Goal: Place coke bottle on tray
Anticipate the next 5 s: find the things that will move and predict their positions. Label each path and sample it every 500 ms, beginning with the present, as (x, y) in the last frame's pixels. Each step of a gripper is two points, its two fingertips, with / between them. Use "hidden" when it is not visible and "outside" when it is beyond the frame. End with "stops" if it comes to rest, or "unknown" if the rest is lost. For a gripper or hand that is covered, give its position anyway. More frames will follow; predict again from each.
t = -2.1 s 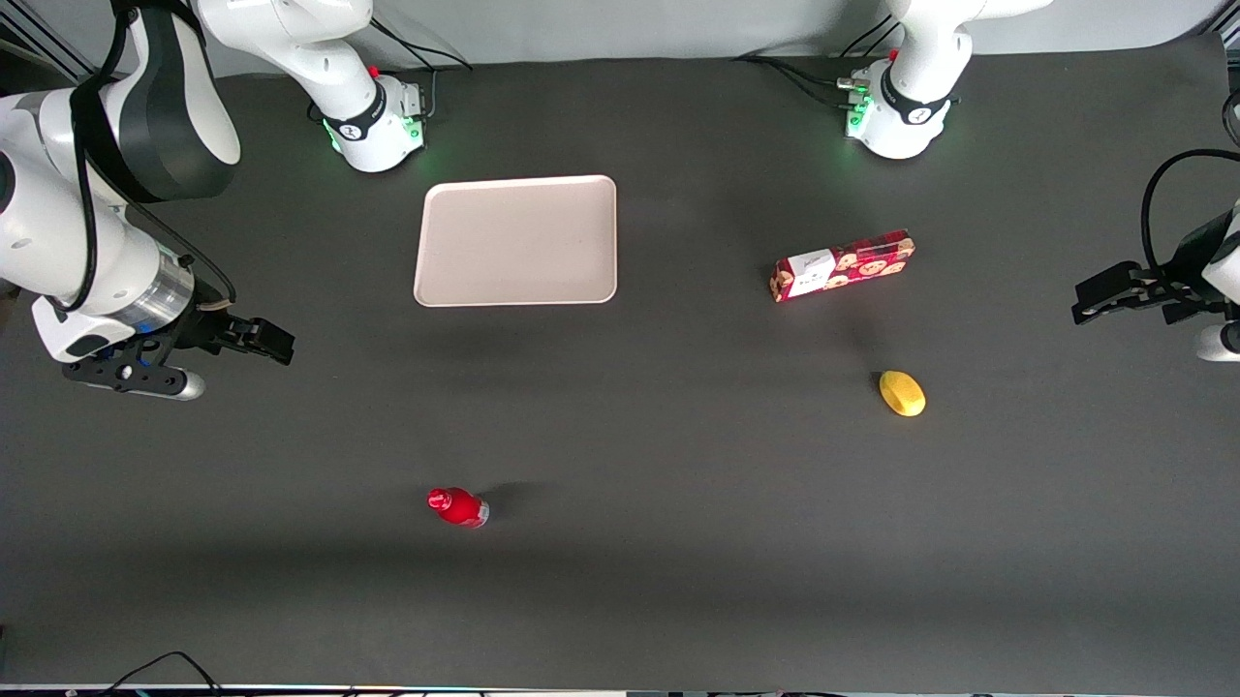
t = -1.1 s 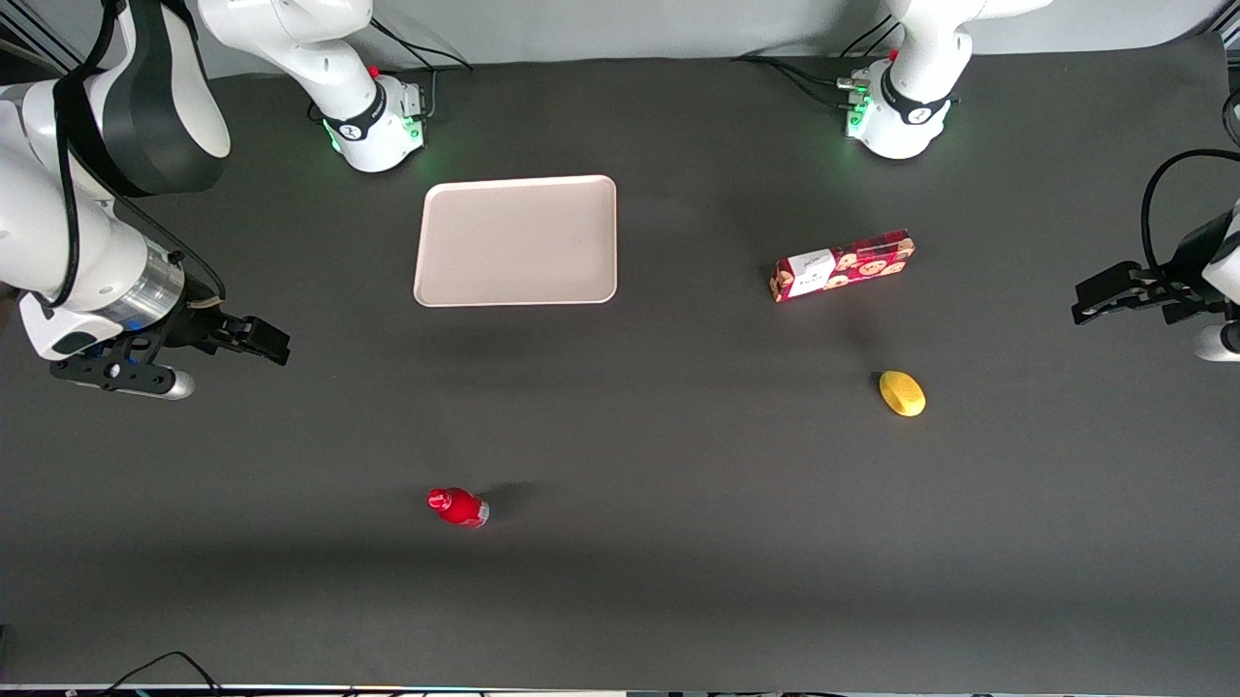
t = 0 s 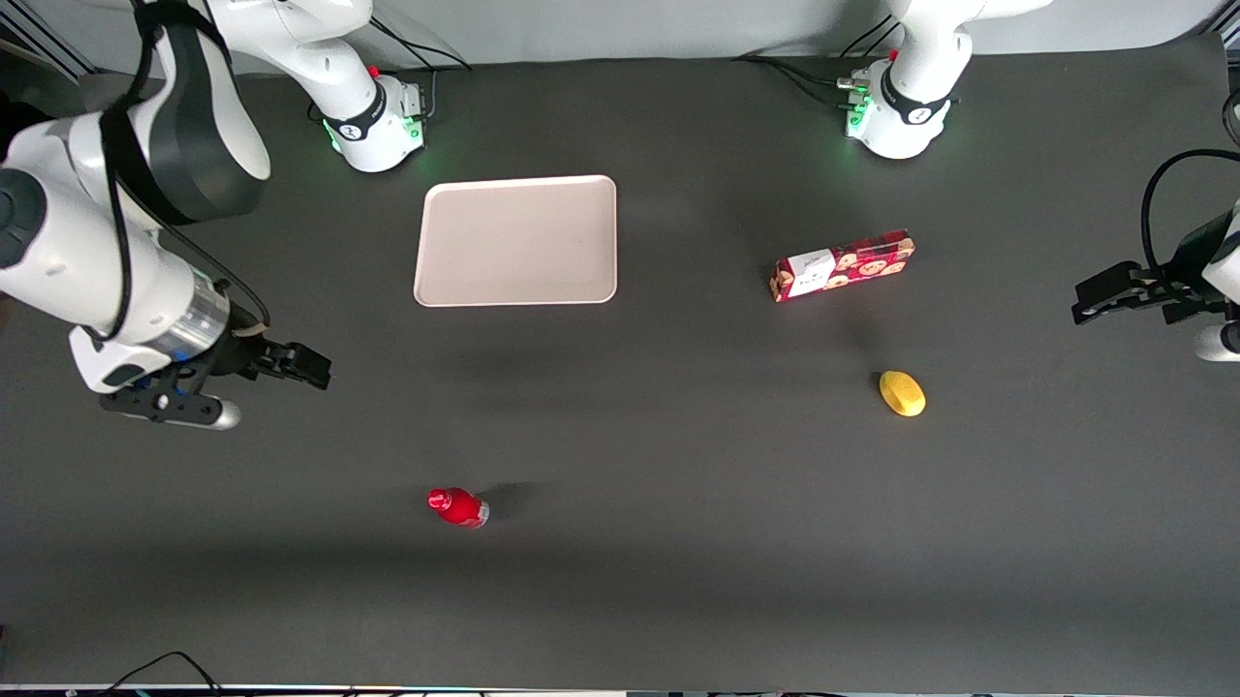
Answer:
red coke bottle: (457, 507) (457, 507) (457, 507) (457, 507) (457, 507) (457, 507) (433, 473) (404, 433) (376, 392) (396, 337) (413, 272)
gripper: (260, 374)/(325, 383) (334, 439)/(396, 448) (393, 478)/(449, 486) (409, 494)/(464, 502) (417, 501)/(470, 506) (434, 509)/(456, 511) (431, 506)/(453, 508) (377, 461)/(401, 464) (331, 388)/(357, 392) (354, 344)/(378, 349) (389, 249)/(410, 254)

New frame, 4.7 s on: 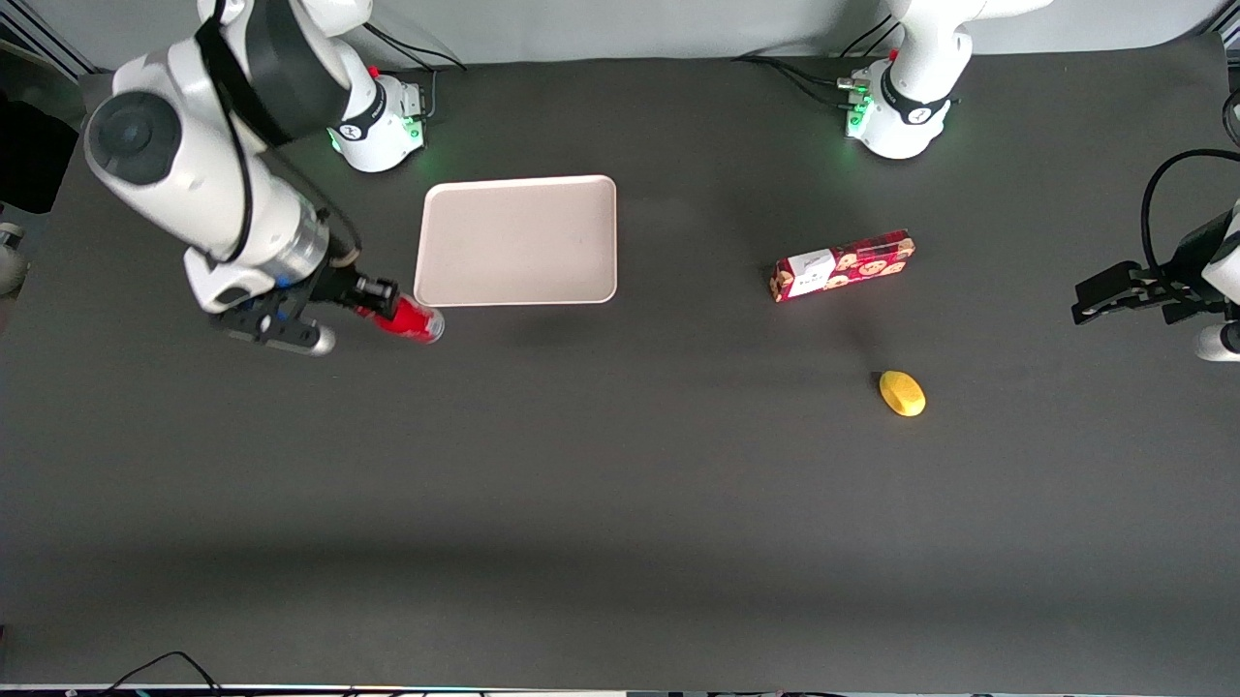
red coke bottle: (405, 318) (418, 252) (437, 252) (446, 238) (453, 240) (459, 243) (459, 244) (451, 244) (442, 244) stops
gripper: (370, 310)/(393, 315) (389, 239)/(410, 243) (412, 237)/(431, 241) (424, 224)/(443, 227) (432, 227)/(451, 230) (446, 232)/(464, 235) (432, 224)/(451, 228) (427, 226)/(445, 230) (402, 229)/(448, 241) (374, 224)/(426, 239) (269, 254)/(324, 270)

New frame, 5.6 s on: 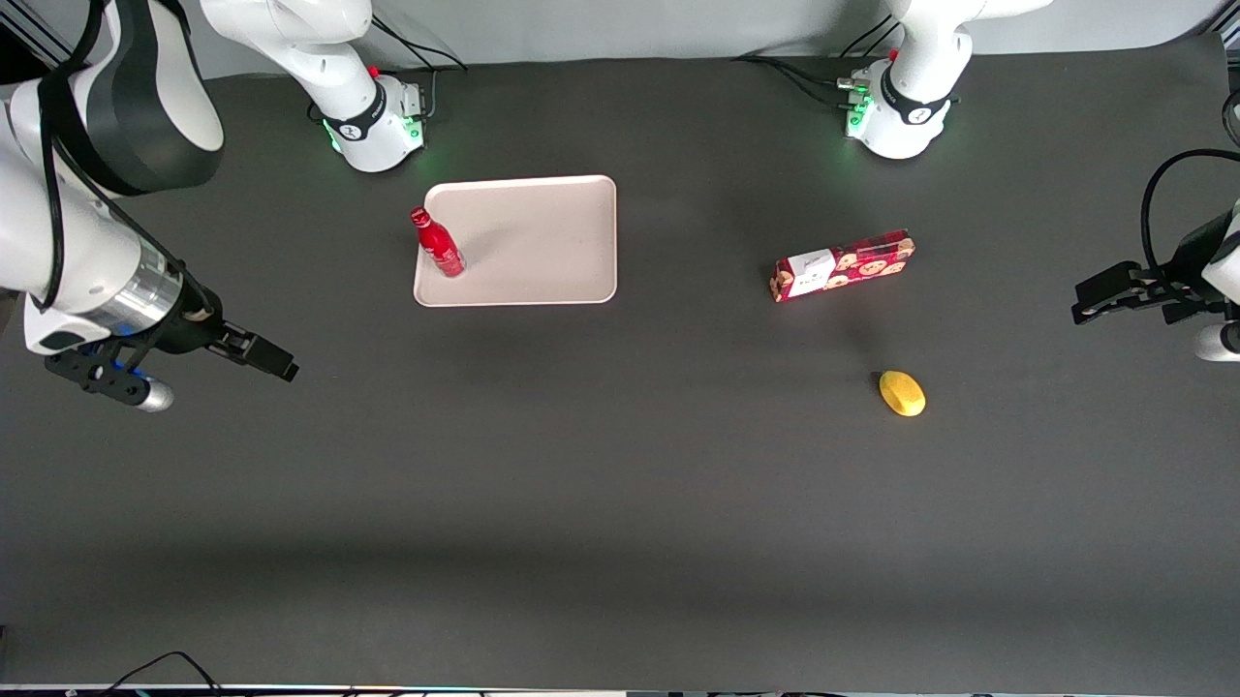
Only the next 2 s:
gripper: (238, 353)/(293, 374) (250, 369)/(306, 390) (232, 376)/(289, 395) (212, 369)/(269, 388) (214, 355)/(271, 372)

